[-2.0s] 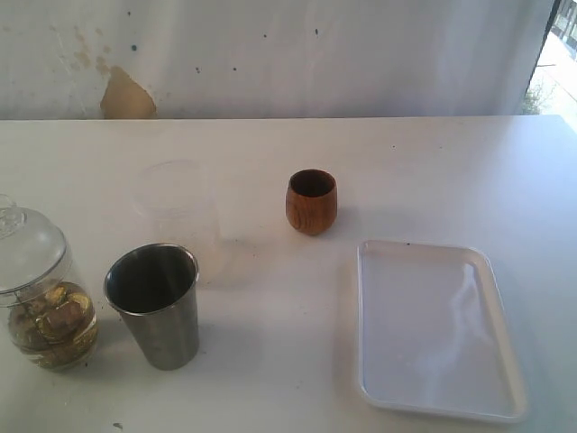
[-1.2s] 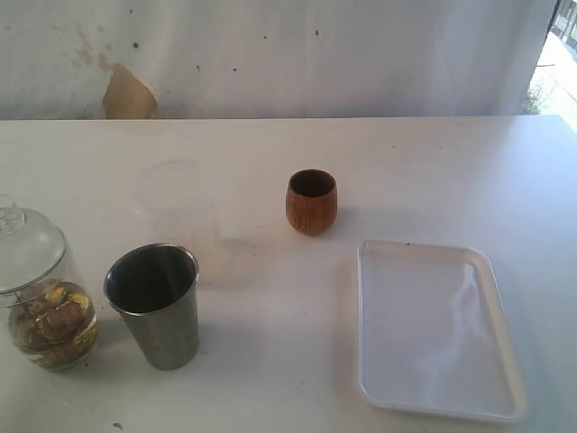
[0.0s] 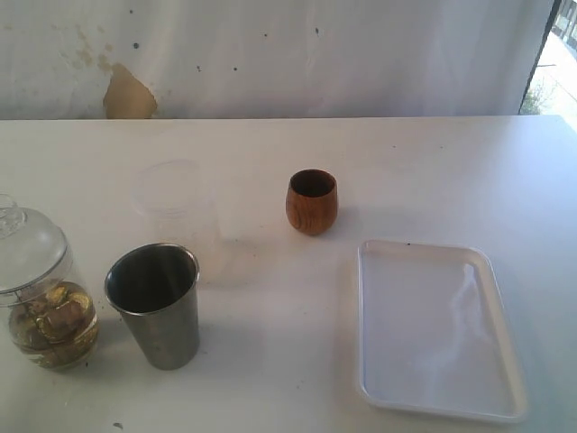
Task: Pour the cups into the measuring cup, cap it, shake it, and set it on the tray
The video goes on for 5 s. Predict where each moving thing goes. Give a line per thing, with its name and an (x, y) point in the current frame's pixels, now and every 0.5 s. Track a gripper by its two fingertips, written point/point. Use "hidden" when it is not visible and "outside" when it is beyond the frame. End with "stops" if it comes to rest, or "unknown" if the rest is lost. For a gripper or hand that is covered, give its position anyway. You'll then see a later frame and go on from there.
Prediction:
robot's left gripper: outside outside outside outside outside outside/(22, 277) outside/(47, 310) outside/(72, 321) (9, 293)/(85, 321) (31, 290)/(101, 316) (34, 276)/(103, 300)

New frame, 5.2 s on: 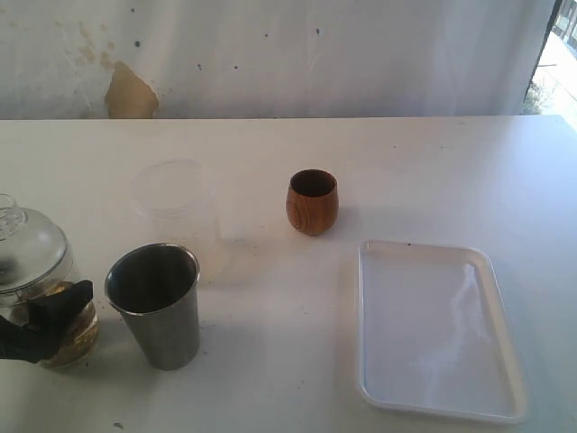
clear lidded measuring shaker cup: (39, 288) (44, 280) (49, 272) (43, 222) (37, 172) (32, 122) (53, 98) (50, 92) (43, 96) (43, 99) (43, 101)
robot's left gripper: (34, 267)/(103, 291) (45, 264)/(112, 293) (62, 259)/(115, 284) outside/(50, 205) (4, 163)/(72, 174) (2, 100)/(80, 126) (24, 58)/(105, 79) (24, 75)/(104, 83) (10, 90)/(86, 91) (3, 92)/(80, 101) (11, 84)/(89, 98)

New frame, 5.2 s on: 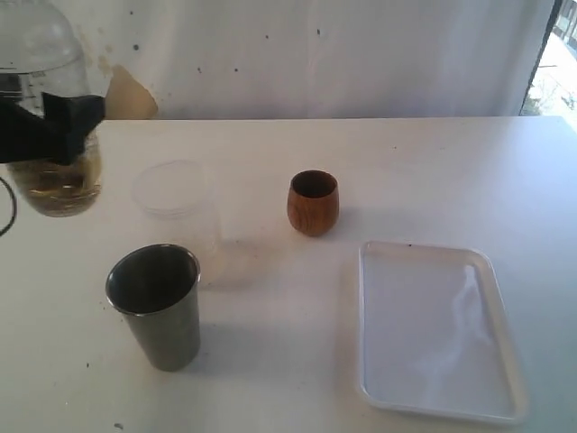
clear lidded measuring shaker cup: (43, 102) (55, 116) (84, 121) (89, 123) (88, 124) (77, 117) (75, 98) (73, 87) (72, 84) (72, 82) (72, 79)
robot's left gripper: (25, 84)/(102, 99) (35, 98)/(106, 133) (101, 86)/(134, 155) (122, 80)/(131, 153) (115, 79)/(118, 149) (106, 64)/(108, 133) (109, 49)/(105, 117) (113, 47)/(100, 111) (114, 47)/(99, 110) (114, 43)/(99, 106) (114, 41)/(99, 105)

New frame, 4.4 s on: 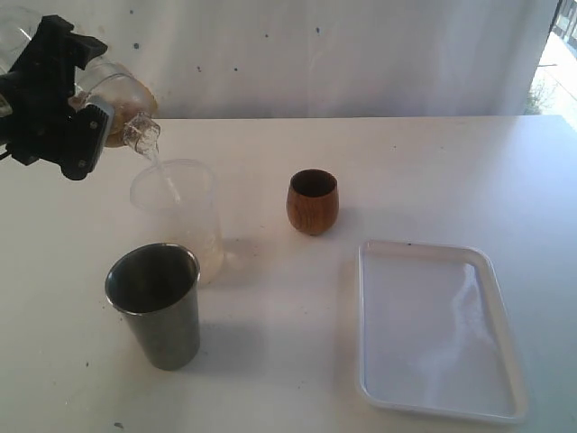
robot's left gripper: (114, 44)/(99, 107) (114, 41)/(100, 105) (114, 42)/(99, 104) (115, 40)/(99, 102) (116, 35)/(99, 96) stops

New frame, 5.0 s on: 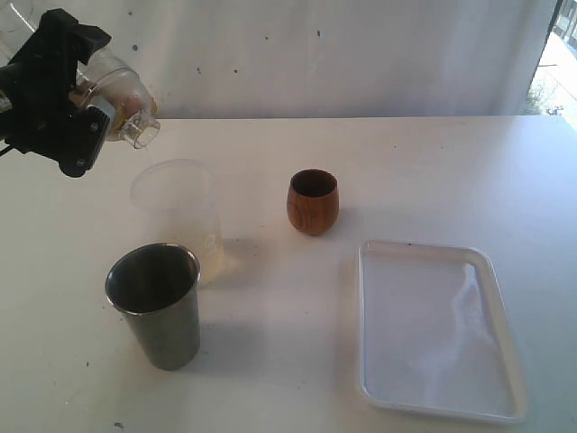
clear lidded measuring shaker cup: (72, 75) (72, 74) (79, 79) (78, 92) (84, 82) (124, 49) (270, 88) (398, 201) (447, 256) (443, 267) (442, 272)
robot's left gripper: (117, 35)/(98, 95) (117, 35)/(98, 95) (100, 32)/(114, 105) (74, 83)/(138, 93) (81, 76)/(143, 82) (124, 22)/(182, 26) (302, 49)/(362, 70) (437, 183)/(495, 243) (476, 235)/(526, 304) (474, 237)/(523, 311) (471, 229)/(528, 312)

